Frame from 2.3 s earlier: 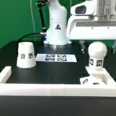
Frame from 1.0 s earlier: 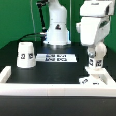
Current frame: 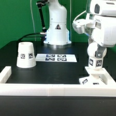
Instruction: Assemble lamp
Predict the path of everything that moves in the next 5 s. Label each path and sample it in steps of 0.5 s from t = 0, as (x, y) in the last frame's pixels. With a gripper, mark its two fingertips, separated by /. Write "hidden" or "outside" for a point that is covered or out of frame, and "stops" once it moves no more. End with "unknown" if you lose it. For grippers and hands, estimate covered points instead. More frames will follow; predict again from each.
white lamp bulb: (97, 55) (96, 55) (93, 55) (94, 55) (94, 56) (94, 56) (95, 56) (96, 56) (97, 56) stops
white lamp base: (94, 80) (93, 80) (91, 81) (91, 81) (90, 81) (91, 81) (92, 81) (93, 80) (94, 80) stops
gripper: (98, 56)/(92, 51) (96, 56)/(92, 51) (89, 55)/(93, 51) (86, 55)/(98, 52) (85, 54)/(101, 53) (85, 53)/(103, 54) (86, 52)/(104, 55) (91, 52)/(105, 56) (95, 52)/(104, 57) (94, 51)/(108, 57) (91, 52)/(111, 55)

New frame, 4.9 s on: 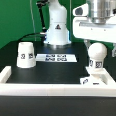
white lamp bulb: (97, 56) (97, 56) (97, 56) (97, 56) (97, 56) (97, 56) (96, 56) (95, 56) (94, 56) (94, 56) (95, 56)
white lamp base: (94, 80) (94, 80) (94, 80) (94, 80) (94, 80) (94, 80) (93, 80) (92, 80) (91, 80) (91, 80) (92, 80)
gripper: (92, 52)/(111, 55) (90, 54)/(112, 54) (86, 55)/(106, 53) (86, 56)/(103, 52) (93, 57)/(102, 52) (100, 58)/(99, 51) (101, 57)/(96, 52) (95, 57)/(94, 52) (89, 56)/(99, 53) (87, 55)/(102, 54) (86, 54)/(104, 55)

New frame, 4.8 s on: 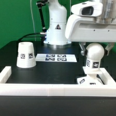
white lamp bulb: (94, 56) (96, 56) (97, 57) (96, 56) (98, 57) (97, 56) (96, 56) (95, 56) (95, 56) (94, 55) (93, 55)
white lamp base: (91, 80) (93, 80) (94, 80) (94, 80) (94, 80) (94, 80) (93, 80) (93, 80) (92, 80) (91, 79) (90, 78)
gripper: (86, 55)/(103, 55) (88, 54)/(107, 56) (88, 54)/(106, 56) (89, 53)/(103, 57) (92, 53)/(103, 57) (96, 53)/(99, 58) (99, 52)/(97, 57) (101, 52)/(99, 58) (98, 48)/(104, 55) (97, 47)/(106, 54) (91, 48)/(105, 54)

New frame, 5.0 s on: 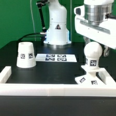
white lamp bulb: (93, 55) (88, 55) stops
white lamp base: (90, 78) (86, 79) stops
gripper: (91, 48)/(105, 54) (88, 49)/(101, 56) (77, 42)/(94, 46) (63, 40)/(80, 43) (46, 42)/(63, 43) (31, 41)/(46, 43) (28, 43)/(42, 44) (28, 43)/(41, 45) (25, 47)/(39, 49) (27, 47)/(36, 49) (31, 48)/(32, 48)

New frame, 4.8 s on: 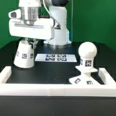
white lamp base: (85, 79) (85, 79) (85, 79) (85, 79) (85, 79) (85, 79) (85, 79) (84, 79) (83, 79) stops
white lamp shade: (25, 55) (28, 54) (44, 46) (54, 38) (59, 35) (74, 25) (83, 28) (85, 39) (85, 50) (85, 56) (84, 58)
gripper: (31, 48)/(32, 48) (32, 48)/(33, 48) (51, 38)/(52, 38) (61, 29)/(62, 29) (64, 27)/(65, 27) (80, 13)/(82, 13) (93, 14)/(95, 13) (96, 26)/(97, 26) (95, 42)/(96, 42) (95, 43)/(97, 43) (86, 41)/(102, 42)

